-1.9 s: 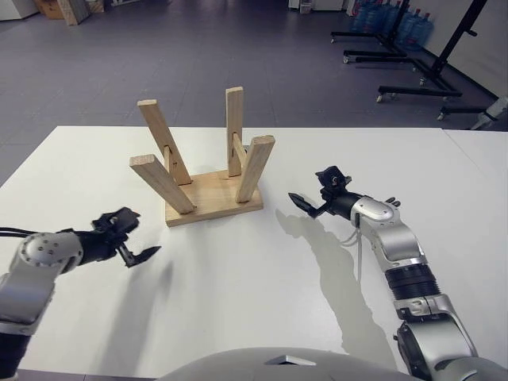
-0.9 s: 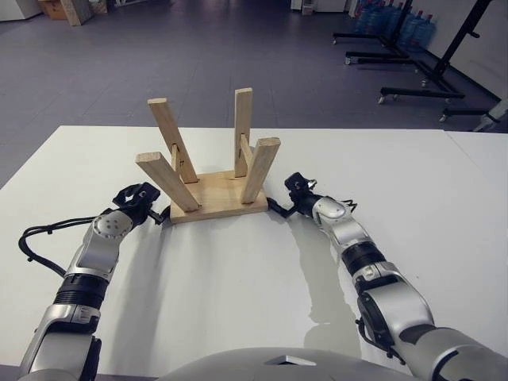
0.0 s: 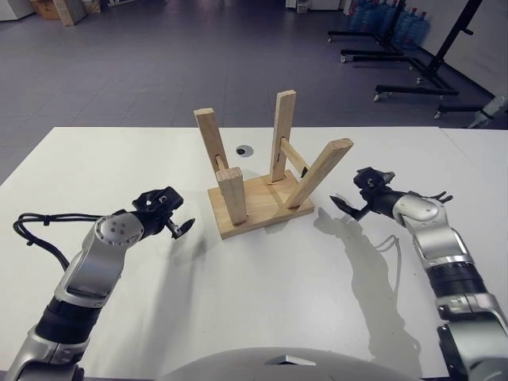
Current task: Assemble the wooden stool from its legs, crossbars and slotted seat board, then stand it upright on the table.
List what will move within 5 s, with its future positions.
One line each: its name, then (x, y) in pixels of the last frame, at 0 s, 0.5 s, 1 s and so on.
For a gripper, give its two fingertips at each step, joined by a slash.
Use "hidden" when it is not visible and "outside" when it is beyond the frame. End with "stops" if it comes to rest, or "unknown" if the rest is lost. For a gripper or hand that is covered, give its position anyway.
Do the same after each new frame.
wooden stool: (264, 171) (262, 171) (256, 173) (253, 175) (253, 175) (253, 175) (253, 175) (254, 177) (258, 185) (262, 207) (264, 222)
left gripper: (195, 219)/(166, 193) (205, 222)/(175, 199) (210, 221)/(181, 197) (194, 223)/(170, 195) (198, 211)/(185, 176) (212, 195)/(206, 163) (215, 193)/(209, 173) (218, 195)/(211, 180) (220, 196)/(214, 181) (219, 172)/(217, 167) (221, 167)/(219, 171)
right gripper: (329, 196)/(357, 171) (312, 201)/(335, 179) (304, 215)/(326, 191) (319, 225)/(336, 194) (323, 209)/(328, 172) (307, 197)/(309, 161) (297, 193)/(299, 169) (293, 191)/(295, 176) (301, 191)/(301, 178) (308, 175)/(306, 170) (302, 170)/(305, 174)

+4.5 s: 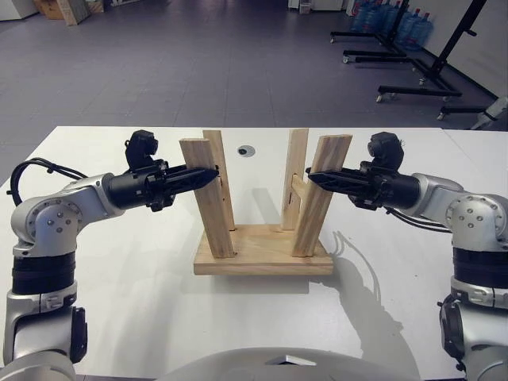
wooden stool: (262, 207) (264, 222) (260, 225) (260, 224) (260, 224) (260, 224) (260, 224) (260, 224) (260, 224) (258, 221) (260, 207)
left gripper: (219, 172)/(217, 167) (221, 167)/(219, 171) (225, 170)/(222, 175) (227, 169)/(223, 175) (211, 147)/(207, 164) (174, 184)/(167, 172) (170, 256)/(164, 216) (195, 282)/(191, 241) (208, 281)/(204, 249) (209, 277)/(206, 257) (210, 253)/(206, 240)
right gripper: (308, 175)/(306, 170) (302, 170)/(305, 174) (294, 169)/(294, 174) (294, 169)/(295, 175) (315, 140)/(312, 156) (347, 188)/(345, 177) (344, 270)/(345, 230) (316, 295)/(321, 250) (305, 289)/(312, 254) (303, 279)/(308, 258) (306, 255)/(312, 241)

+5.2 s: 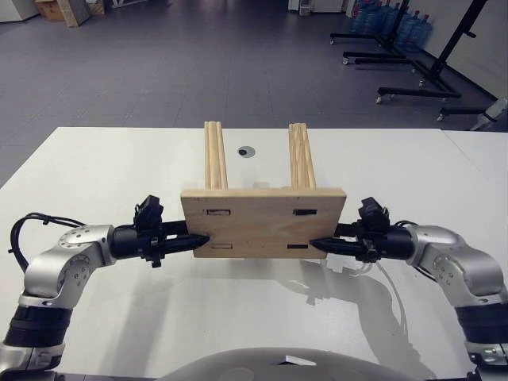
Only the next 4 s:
wooden stool: (261, 198) (262, 175) (263, 147) (253, 146) (256, 150) stops
left gripper: (210, 238)/(206, 227) (211, 206)/(206, 199) (213, 122)/(206, 132) (205, 116)/(200, 128) (209, 114)/(204, 129) (209, 115)/(201, 140) (163, 97)/(151, 129) (114, 120)/(70, 132) (119, 125)/(68, 132)
right gripper: (310, 242)/(315, 229) (321, 187)/(327, 180) (296, 163)/(302, 167) (291, 135)/(296, 146) (302, 108)/(306, 123) (303, 96)/(309, 129) (353, 83)/(358, 118) (361, 99)/(406, 112) (365, 108)/(417, 116)

